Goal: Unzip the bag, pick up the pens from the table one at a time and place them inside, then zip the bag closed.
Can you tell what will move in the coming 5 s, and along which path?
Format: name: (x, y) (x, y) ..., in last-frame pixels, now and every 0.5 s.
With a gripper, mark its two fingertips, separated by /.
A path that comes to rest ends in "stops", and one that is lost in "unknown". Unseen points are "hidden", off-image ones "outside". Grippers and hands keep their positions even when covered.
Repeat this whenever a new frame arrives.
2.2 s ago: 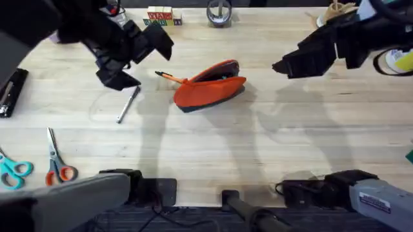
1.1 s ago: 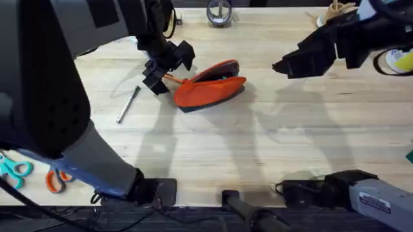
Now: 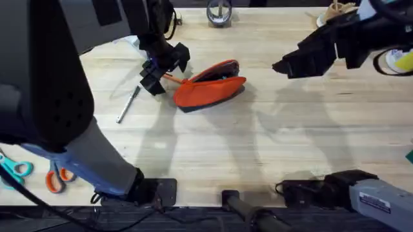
orange and black pen: (173, 78) (174, 74) (174, 70) (173, 63) (167, 47) (169, 37) (182, 37) (200, 38) (220, 37) (227, 47) (228, 55)
robot's left gripper: (164, 90)/(180, 71) (168, 85)/(173, 79) (172, 78)/(172, 78) (173, 62)/(173, 62) (166, 44)/(166, 44) (170, 36)/(171, 36) (176, 28)/(176, 28) (201, 36)/(201, 36) (219, 37)/(219, 37) (228, 48)/(228, 48) (229, 55)/(229, 55)

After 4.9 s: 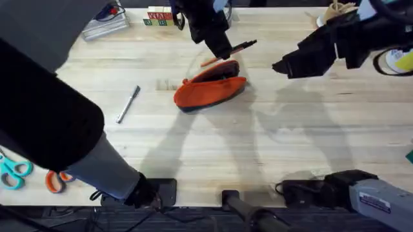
orange and black pen: (229, 53) (226, 63) (222, 72) (218, 76) hidden hidden hidden hidden hidden hidden hidden
robot's left gripper: (229, 54)/(229, 54) (225, 64)/(225, 64) (223, 75)/(223, 75) (217, 73)/(221, 82) (214, 66)/(225, 86) (209, 49)/(227, 70) (171, 46)/(202, 61) (124, 69)/(163, 74) (108, 95)/(145, 93) (107, 97)/(140, 94) (113, 97)/(143, 100)

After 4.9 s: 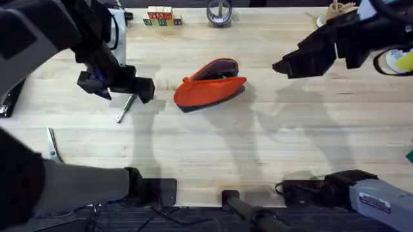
silver pen: (128, 104) (128, 104) (128, 104) (128, 104) (129, 105) (135, 96) (142, 84) (154, 67) (179, 45) (205, 40) (217, 47)
robot's left gripper: (112, 97)/(143, 99) (122, 97)/(148, 100) (123, 102)/(147, 105) (119, 105)/(143, 108) (128, 107)/(128, 107) (129, 106)/(129, 106) (136, 92)/(136, 92) (151, 71)/(151, 72) (175, 50)/(175, 50) (204, 44)/(204, 44) (214, 54)/(214, 54)

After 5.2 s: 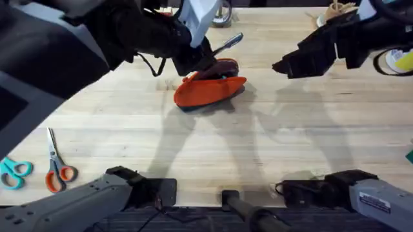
silver pen: (219, 50) (217, 60) (216, 70) (216, 73) (217, 81) stops
robot's left gripper: (214, 55)/(214, 55) (213, 65)/(213, 65) (213, 75)/(213, 75) (213, 76)/(213, 76) (207, 63)/(220, 88) (209, 46)/(225, 73) (200, 38)/(219, 70) (171, 58)/(195, 90) (161, 75)/(188, 104) (147, 84)/(176, 105) (145, 87)/(174, 106)

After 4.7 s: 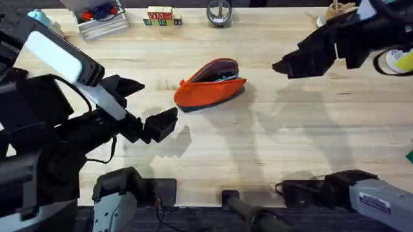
robot's right gripper: (275, 63)/(299, 44) (275, 63)/(299, 44) (275, 63)/(299, 44) (275, 60)/(299, 41) (272, 48)/(297, 28) (238, 48)/(263, 25) (205, 27)/(230, 5) (182, 44)/(205, 21) (175, 53)/(197, 30) (170, 60)/(191, 38) (165, 72)/(184, 51)

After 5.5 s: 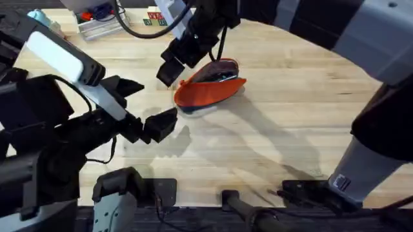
robot's right gripper: (169, 79)/(189, 59) (171, 86)/(193, 69) (172, 90)/(193, 73) (173, 91)/(194, 75) (178, 90)/(192, 79) (178, 90)/(189, 81) (179, 89)/(186, 83) (181, 84)/(181, 84) (180, 84)/(181, 83) (181, 83)/(181, 83) (180, 77)/(180, 77)

